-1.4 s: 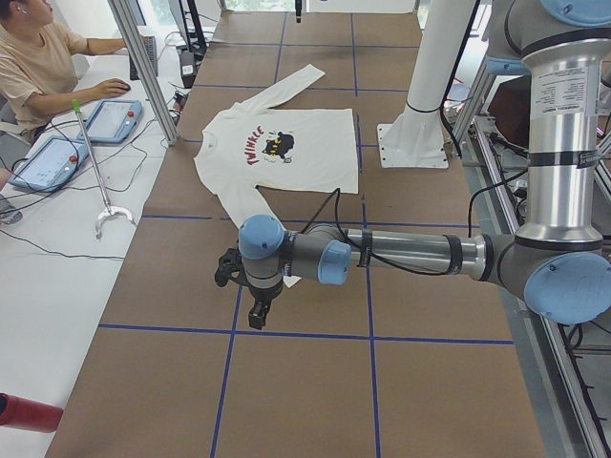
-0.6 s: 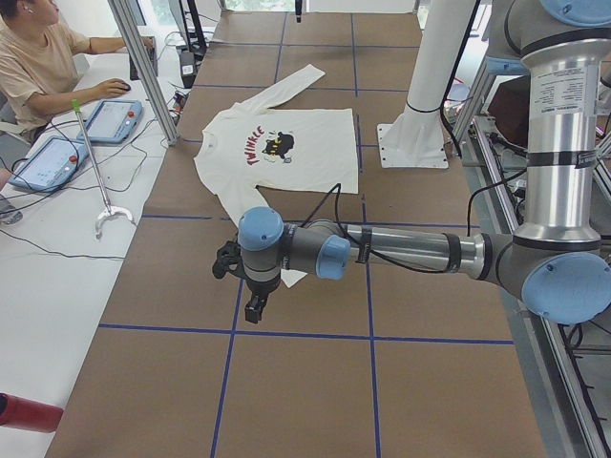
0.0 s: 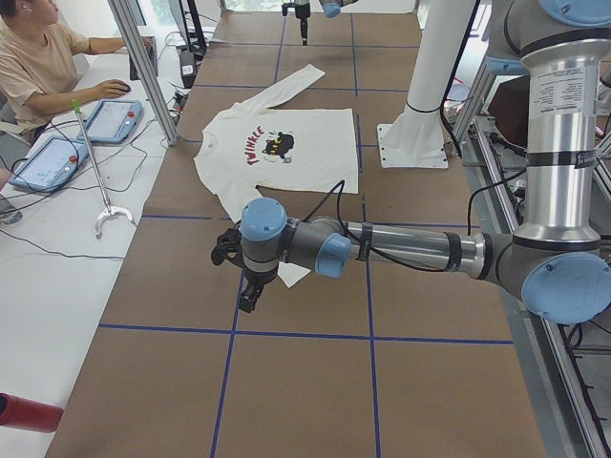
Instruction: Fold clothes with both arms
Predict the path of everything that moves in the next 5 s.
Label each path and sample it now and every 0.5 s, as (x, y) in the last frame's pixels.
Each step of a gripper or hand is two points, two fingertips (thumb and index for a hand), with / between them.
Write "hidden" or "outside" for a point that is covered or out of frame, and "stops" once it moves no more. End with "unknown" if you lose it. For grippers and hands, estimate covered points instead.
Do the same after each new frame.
human hand on the right: (142, 48)/(152, 44) (138, 49)/(147, 47) (133, 51)/(142, 50) (128, 52)/(137, 52) (140, 49)/(150, 47) (140, 49)/(150, 46) (140, 49)/(149, 45) (138, 50)/(147, 47) (131, 54)/(139, 55) (124, 58)/(130, 63) (122, 58)/(129, 62)
robot's right gripper: (306, 48)/(307, 42) (310, 64)/(312, 58) (310, 69)/(313, 65) (311, 70)/(312, 68) (310, 68)/(310, 68) (298, 74)/(298, 74) (271, 95)/(271, 95) (249, 129)/(249, 129) (249, 149)/(249, 149) (249, 160)/(249, 160) (247, 165)/(252, 162)

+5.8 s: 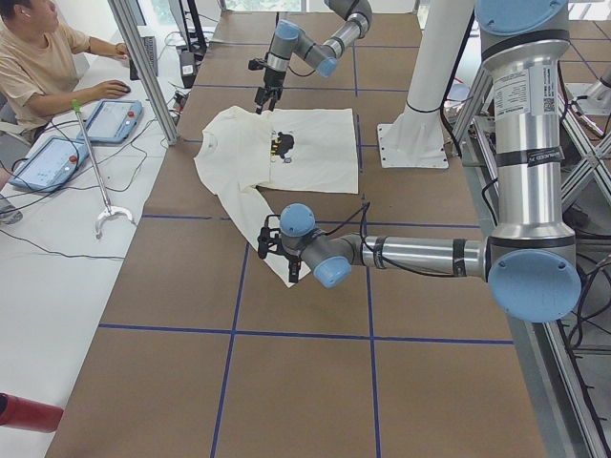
cream long-sleeved shirt: (271, 161) (271, 161) (271, 161) (271, 161) (271, 161) (271, 161) (271, 159) (272, 155) (273, 152) stops
human hand on the left: (120, 84)/(131, 89) (120, 84)/(131, 89) (115, 80)/(125, 83) (111, 78)/(120, 82) (103, 74)/(111, 78) (59, 39)/(65, 36) (34, 21)/(40, 14) (35, 24)/(42, 17) (35, 27)/(45, 20) (46, 27)/(57, 20) (58, 26)/(69, 20)
human hand on the right: (121, 55)/(129, 57) (120, 55)/(128, 57) (120, 55)/(128, 57) (120, 56)/(128, 58) (120, 56)/(128, 58) (120, 56)/(129, 56) (112, 52)/(121, 52) (92, 44)/(103, 46) (73, 36)/(85, 39) (69, 32)/(79, 30) (66, 28)/(73, 21)
robot's left gripper: (294, 276)/(297, 250) (290, 283)/(293, 260) (285, 289)/(288, 268) (288, 289)/(289, 272) (289, 287)/(290, 273) (292, 264)/(293, 261) (292, 240)/(292, 239) (271, 162)/(271, 161) (263, 99)/(263, 98) (290, 93)/(290, 92) (291, 97)/(291, 95)
robot's right gripper: (259, 114)/(271, 111) (262, 108)/(273, 105) (263, 107)/(274, 104) (267, 101)/(277, 98) (269, 99)/(279, 97) (269, 99)/(279, 96) (269, 97)/(279, 94) (272, 76)/(280, 73) (272, 64)/(280, 61) (270, 60)/(278, 57) (272, 56)/(279, 52)

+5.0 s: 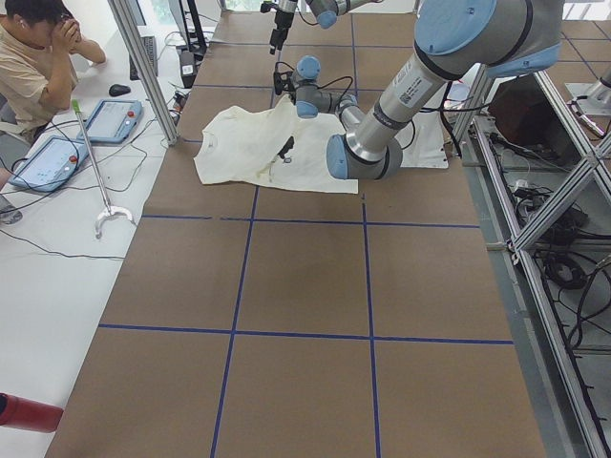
robot's left gripper: (291, 96)/(291, 95) (291, 99)/(290, 89) (287, 123)/(288, 107) (285, 141)/(286, 127) (283, 144)/(284, 129) (283, 144)/(284, 129) (282, 144)/(284, 129) (282, 145)/(283, 130) (297, 166)/(295, 150) (332, 183)/(328, 168) (354, 193)/(349, 180)
robot's right gripper: (272, 56)/(279, 52) (276, 60)/(283, 55) (304, 90)/(312, 85) (339, 108)/(348, 103) (351, 112)/(359, 107) (351, 113)/(358, 108) (349, 112)/(354, 108) (351, 110)/(351, 110) stops

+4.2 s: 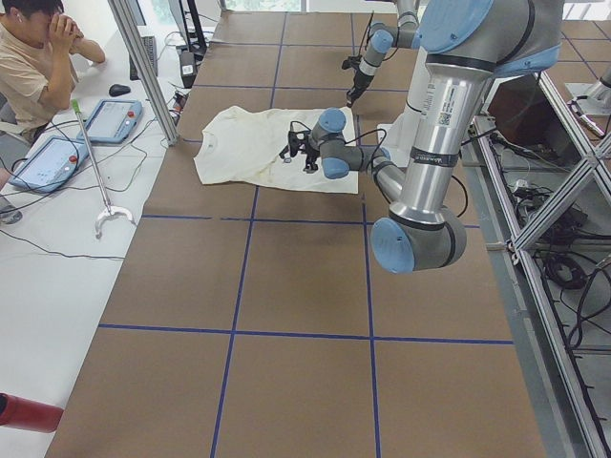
cream long-sleeved shirt: (277, 149) (277, 149) (277, 149) (277, 149) (277, 149) (277, 149) (282, 147) (294, 143) (300, 140) (295, 139) (283, 139)
robot's left gripper: (308, 171)/(306, 155) (340, 188)/(336, 174) (358, 194)/(353, 182) (360, 193)/(355, 183) (360, 195)/(355, 185) (358, 193)/(357, 190) (359, 186)/(359, 186) (365, 167)/(365, 167) (383, 158)/(383, 158) (351, 146)/(351, 145) (299, 145)/(299, 145)
robot's right gripper: (349, 107)/(349, 107) (349, 107)/(349, 107) (349, 107)/(349, 107) (349, 107)/(349, 107) (349, 106)/(349, 106) (349, 106)/(349, 106) (348, 105)/(348, 105) (358, 98)/(358, 98) (373, 83)/(373, 83) (343, 82)/(344, 82) (294, 79)/(294, 79)

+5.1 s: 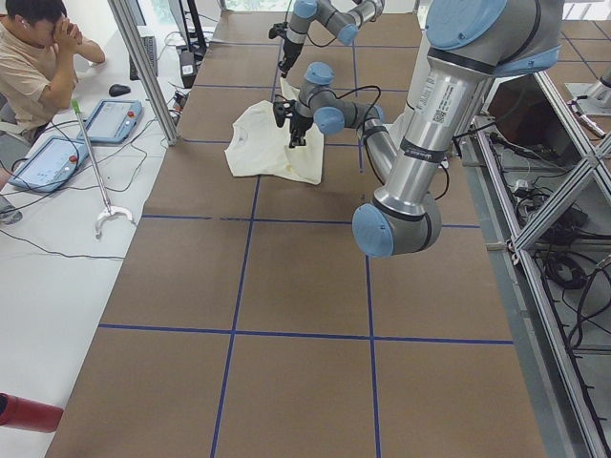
robot's left gripper: (288, 148)/(288, 147) (260, 159)/(260, 159) (247, 166)/(247, 166) (239, 168)/(239, 168) (234, 172)/(234, 169) (234, 169)/(233, 161) (237, 164)/(236, 156) (238, 166)/(237, 157) stops
robot's right gripper: (281, 78)/(281, 78) (251, 85)/(251, 85) (249, 98)/(249, 98) (251, 101)/(251, 101) (251, 102)/(251, 102) (251, 99)/(254, 96) (282, 94)/(288, 91) (297, 100)/(304, 96) (300, 105)/(305, 101) (302, 104)/(302, 104) (309, 96)/(309, 96)

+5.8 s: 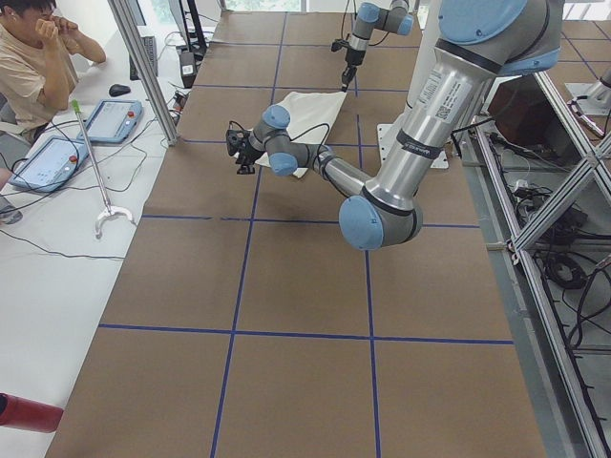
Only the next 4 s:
cream long-sleeved shirt: (297, 130) (307, 128) (317, 126) (322, 125) (322, 125) (319, 127) (308, 133) (297, 139) (288, 144)
robot's left gripper: (239, 173)/(238, 164) (241, 167)/(240, 158) (281, 155)/(278, 144) (318, 161)/(313, 150) (320, 167)/(316, 158) (313, 165)/(313, 165) (278, 167)/(278, 166) (230, 156)/(230, 154) (233, 150)/(231, 141)
robot's right gripper: (343, 92)/(343, 92) (375, 95)/(375, 95) (379, 92)/(381, 88) (356, 81)/(362, 77) (353, 83)/(359, 78) (352, 84)/(359, 79) (352, 84)/(359, 79) (350, 84)/(357, 80) (343, 101)/(351, 97)

